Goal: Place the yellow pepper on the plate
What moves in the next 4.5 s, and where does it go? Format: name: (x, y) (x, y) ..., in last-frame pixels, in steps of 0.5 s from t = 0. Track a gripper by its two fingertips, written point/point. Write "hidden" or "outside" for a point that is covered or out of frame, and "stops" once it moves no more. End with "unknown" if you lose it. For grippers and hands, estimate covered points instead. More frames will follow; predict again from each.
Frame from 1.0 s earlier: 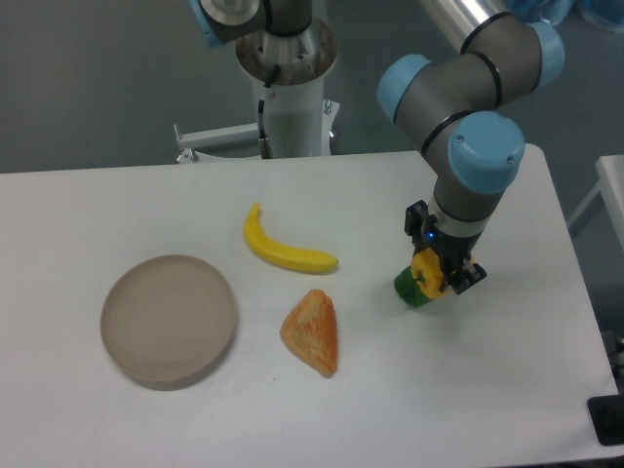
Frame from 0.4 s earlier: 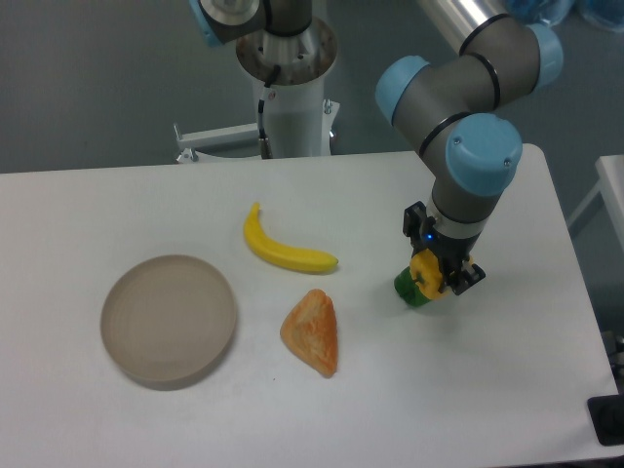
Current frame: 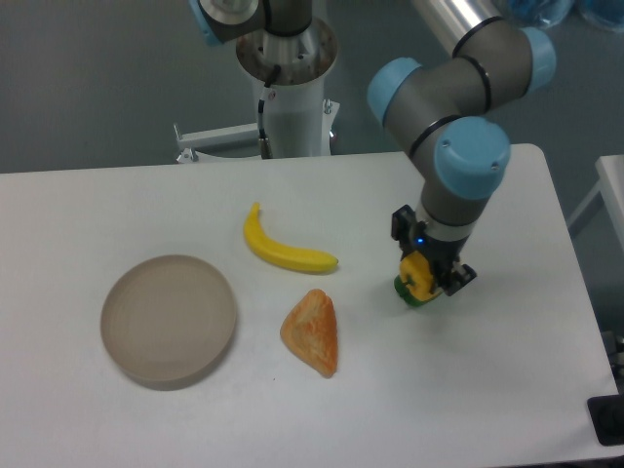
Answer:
yellow pepper: (426, 274) (322, 278) (232, 293) (190, 308) (171, 323) stops
gripper: (436, 283)/(418, 265) (326, 288)/(310, 271) (223, 306)/(207, 286) (185, 323)/(168, 303) (174, 331)/(144, 291) (195, 322)/(161, 283) (300, 316)/(269, 276) (393, 294)/(359, 251) (429, 284)/(395, 241) (440, 282)/(407, 238)

